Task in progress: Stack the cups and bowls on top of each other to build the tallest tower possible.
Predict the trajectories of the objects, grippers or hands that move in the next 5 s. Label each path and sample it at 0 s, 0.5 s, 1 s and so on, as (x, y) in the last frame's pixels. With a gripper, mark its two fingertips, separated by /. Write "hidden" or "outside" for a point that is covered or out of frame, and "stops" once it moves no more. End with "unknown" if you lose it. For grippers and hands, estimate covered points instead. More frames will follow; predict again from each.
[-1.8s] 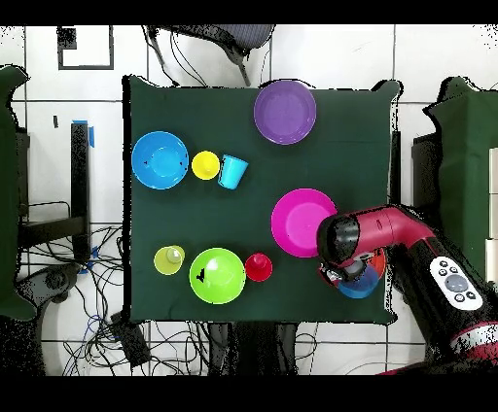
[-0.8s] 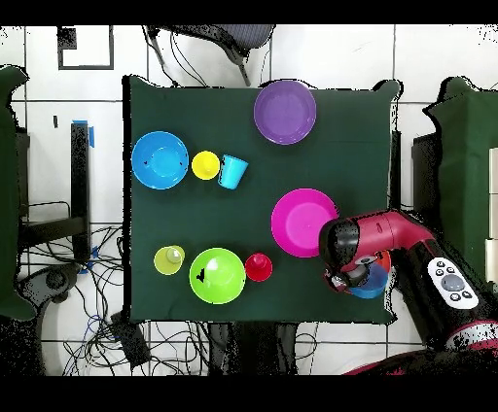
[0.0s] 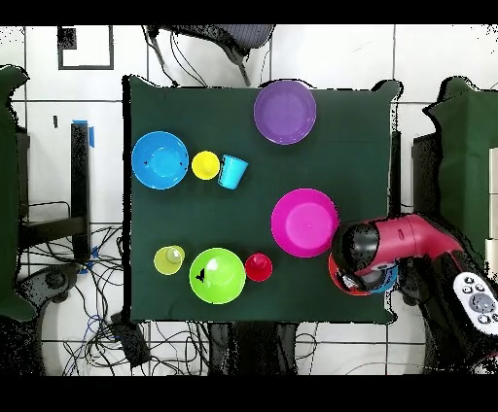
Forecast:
translucent blue bowl: (375, 272) hidden (360, 212) (336, 183) (306, 180) (284, 192) (296, 207) (312, 214) (321, 216) (323, 213) (326, 221)
gripper: (359, 286)/(359, 286) (368, 271)/(368, 271) (347, 234)/(347, 234) (314, 187)/(314, 187) (288, 184)/(288, 184) (265, 197)/(265, 197) (279, 213)/(279, 213) (298, 219)/(298, 219) (301, 218)/(301, 218) (304, 215)/(304, 215) (306, 221)/(306, 221)

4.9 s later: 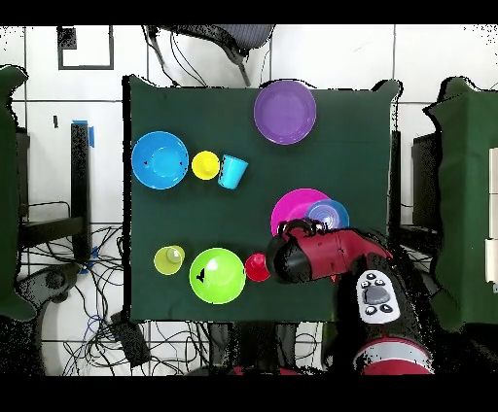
translucent blue bowl: (327, 222) (320, 216) (312, 212) (301, 211) (289, 214) (287, 217) (303, 228) (314, 233) (315, 237) stops
gripper: (307, 221)/(307, 221) (301, 215)/(301, 215) (291, 208)/(291, 208) (282, 211)/(282, 211) (270, 221)/(270, 221) (270, 225)/(270, 225) (284, 231)/(284, 231) (296, 235)/(296, 235) (299, 239)/(299, 239) (294, 243)/(294, 243) (296, 243)/(296, 243)

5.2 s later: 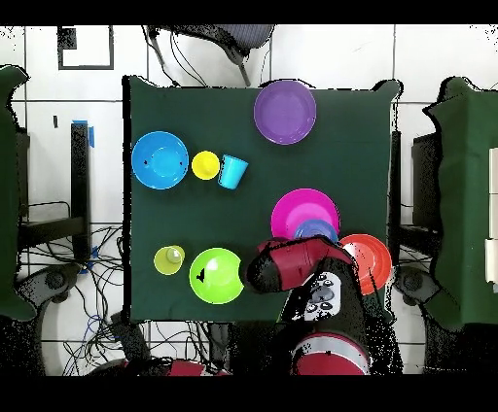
translucent blue bowl: (316, 241) (321, 238) (328, 229) (324, 225) (317, 222) (313, 221) (310, 221) (300, 227) (299, 230) (303, 235) (308, 237)
gripper: (298, 243)/(298, 243) (302, 240)/(302, 240) (307, 229)/(307, 229) (304, 223)/(304, 223) (295, 221)/(295, 221) (293, 219)/(293, 219) (289, 220)/(289, 220) (279, 231)/(279, 231) (282, 235)/(282, 235) (286, 238)/(286, 238) (291, 240)/(291, 240)

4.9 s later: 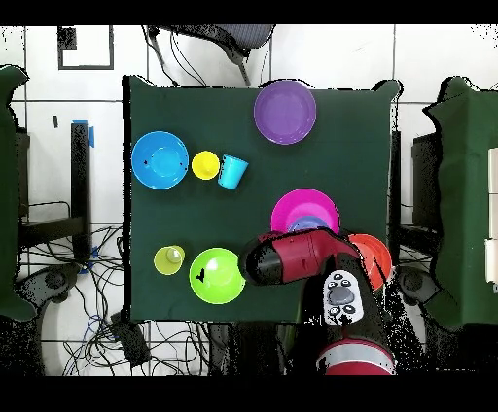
translucent blue bowl: (308, 237) (308, 237) (308, 237) (312, 237) (313, 237) (311, 232) (310, 228) (310, 228) (313, 226) stops
gripper: (291, 240)/(291, 240) (291, 240)/(291, 240) (290, 239)/(290, 239) (294, 240)/(294, 240) (295, 240)/(295, 240) (294, 234)/(294, 234) (287, 234)/(302, 233) (287, 234)/(302, 233) (290, 231)/(305, 231) (294, 225)/(309, 226) (292, 217)/(307, 218)

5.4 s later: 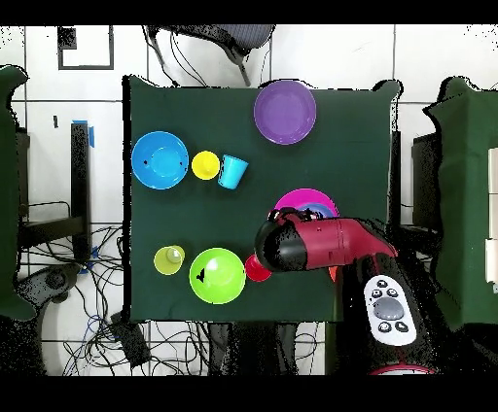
gripper: (290, 212)/(306, 213) (291, 205)/(307, 207) (290, 201)/(307, 204) (286, 194)/(302, 196) (275, 180)/(291, 181) (272, 173)/(289, 175) (272, 172)/(289, 174) (270, 158)/(287, 160) (264, 146)/(281, 150) (253, 127)/(269, 132) (230, 130)/(246, 134)

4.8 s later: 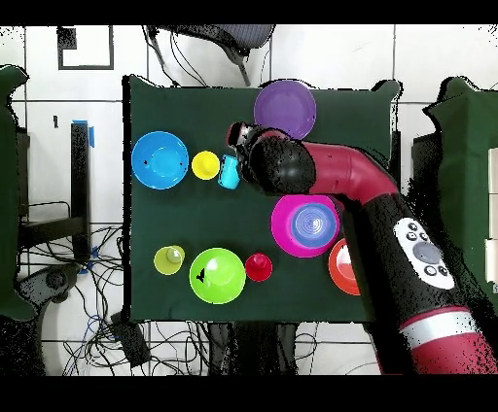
gripper: (243, 128)/(260, 133) (216, 132)/(232, 136) (212, 131)/(227, 134) (217, 136)/(232, 139) (219, 158)/(234, 161) (219, 165)/(233, 168) (219, 165)/(233, 168) (220, 161)/(234, 165) (220, 148)/(236, 151) (212, 137)/(228, 140) (205, 147)/(221, 144)

